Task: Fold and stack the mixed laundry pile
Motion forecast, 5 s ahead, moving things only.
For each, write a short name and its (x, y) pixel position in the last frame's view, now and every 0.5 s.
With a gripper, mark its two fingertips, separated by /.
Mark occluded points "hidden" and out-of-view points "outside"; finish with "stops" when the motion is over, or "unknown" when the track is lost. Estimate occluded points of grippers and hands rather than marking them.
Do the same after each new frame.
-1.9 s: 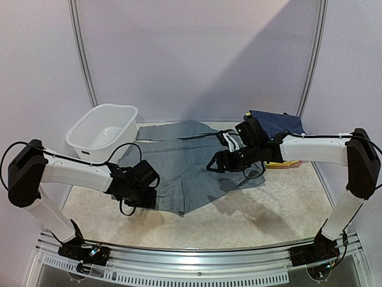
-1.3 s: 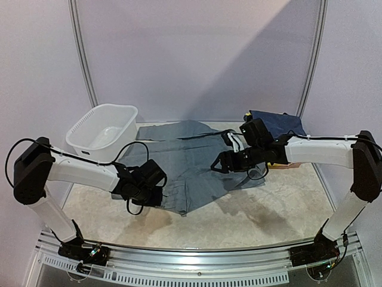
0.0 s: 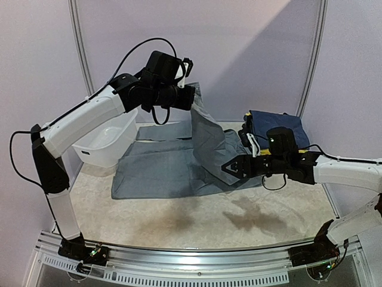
gray long-sleeved shirt: (187, 154) (187, 152) (187, 154) (187, 157) (187, 161) stops
robot's left gripper: (191, 98)/(191, 98) (190, 89)/(190, 89) (182, 92)/(182, 92) (171, 103)/(171, 103) (155, 130)/(155, 130) (143, 156)/(143, 156) (135, 170)/(135, 170) (114, 174)/(135, 175) (97, 189)/(115, 184) (99, 197)/(114, 190) (114, 193)/(118, 191)
robot's right gripper: (222, 168)/(231, 167) (202, 171)/(207, 171) (213, 159)/(218, 159) (220, 151)/(225, 151) (224, 158)/(230, 157) (225, 163)/(231, 162) (225, 162)/(230, 161) (229, 166)/(245, 167) (255, 173)/(271, 180) (254, 176)/(261, 180) (256, 179)/(257, 179)

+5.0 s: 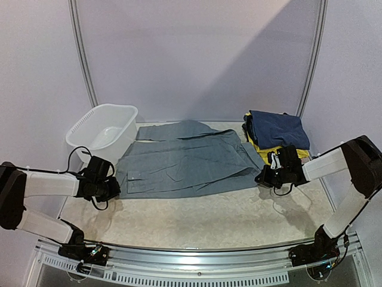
gray long-sleeved shirt: (187, 163) (189, 165) (193, 180) (194, 188) stops
robot's left gripper: (116, 193)/(118, 191) (117, 187)/(117, 187) (113, 190)/(113, 190) (104, 198)/(110, 194) (98, 182)/(118, 174) (135, 143)/(154, 141) (155, 137)/(168, 138) (152, 145)/(160, 146) (160, 146)/(160, 146) (167, 144)/(167, 144) (178, 146)/(178, 146)
robot's right gripper: (256, 179)/(257, 179) (262, 180)/(262, 180) (269, 198)/(270, 198) (271, 210)/(276, 212) (271, 187)/(291, 194) (257, 162)/(280, 163) (245, 171)/(268, 168) (240, 174)/(262, 171) (236, 173)/(258, 170) (216, 155)/(237, 155) (196, 143)/(214, 146)

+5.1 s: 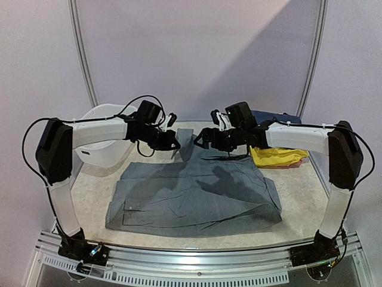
robot's left gripper: (180, 147)/(180, 147) (189, 152)/(189, 152) (192, 153)/(192, 153) (166, 143)/(179, 145) (135, 151)/(146, 153) (129, 154)/(140, 155) (127, 159)/(137, 160) (131, 161)/(136, 162) (135, 161)/(135, 161) (134, 161)/(134, 161) (130, 162)/(130, 162)
robot's right gripper: (195, 142)/(212, 145) (190, 144)/(203, 148) (195, 147)/(198, 148) (208, 132)/(208, 132) (218, 120)/(218, 120) (228, 123)/(228, 123) (227, 133)/(227, 133) (229, 133)/(229, 132) (231, 129)/(231, 129) (234, 126)/(235, 126) (247, 122)/(247, 121)

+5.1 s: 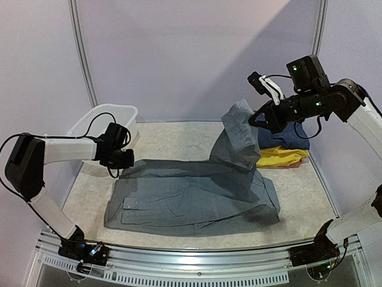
gray long-sleeved shirt: (197, 185) (197, 190) (198, 194) (197, 198) (194, 201) (193, 204) stops
robot's left gripper: (129, 163)/(129, 163) (127, 165)/(127, 165) (124, 176)/(124, 176) (114, 186)/(127, 185) (118, 170)/(136, 172) (126, 169)/(142, 172) (167, 185)/(179, 198) (203, 225)/(207, 244) (205, 236)/(206, 249) (207, 246)/(207, 246) (211, 221)/(211, 221)
robot's right gripper: (249, 122)/(249, 122) (248, 140)/(248, 139) (256, 146)/(257, 146) (255, 160)/(256, 159) (236, 176)/(237, 174) (195, 172)/(196, 166) (228, 143)/(239, 138) (241, 145)/(259, 143) (246, 148)/(264, 146) stops

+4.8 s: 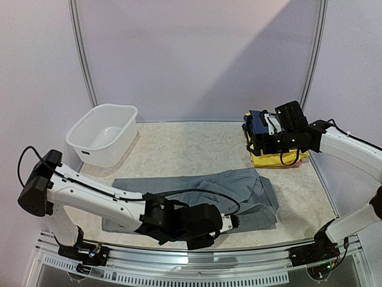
robot's left gripper: (211, 230)/(211, 230) (202, 209)/(202, 209) (183, 188)/(183, 188) (170, 174)/(170, 174) (179, 173)/(179, 173) (191, 150)/(191, 150) (199, 161)/(199, 161) (185, 159)/(185, 159) (172, 168)/(172, 168) (152, 174)/(162, 168) (174, 162)/(188, 169)
robot's right gripper: (247, 148)/(266, 146) (241, 152)/(258, 150) (230, 159)/(242, 157) (227, 162)/(238, 160) (221, 173)/(227, 172) (218, 193)/(222, 193) (219, 199)/(223, 197) (229, 180)/(237, 178) (229, 171)/(237, 169) (221, 170)/(228, 168) (219, 169)/(226, 167)

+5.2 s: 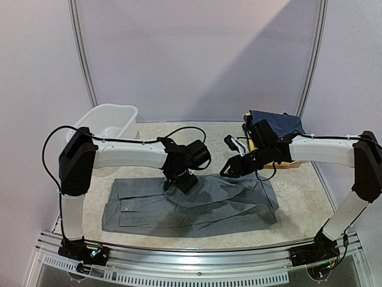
robot's left gripper: (176, 175)/(188, 186) (176, 177)/(182, 184) (175, 178)/(175, 178) (147, 172)/(147, 172) (122, 189)/(128, 188) (129, 179)/(137, 178) (160, 183)/(166, 184) (152, 190)/(156, 192) (141, 183)/(147, 184) (161, 173)/(166, 174) (163, 183)/(167, 185)
robot's right gripper: (221, 174)/(229, 172) (222, 176)/(229, 174) (222, 177)/(230, 175) (221, 173)/(228, 171) (216, 172)/(223, 170) (213, 172)/(220, 171) (206, 193)/(211, 192) (218, 197)/(223, 197) (229, 194)/(236, 193) (233, 196)/(242, 196) (228, 196)/(236, 196)

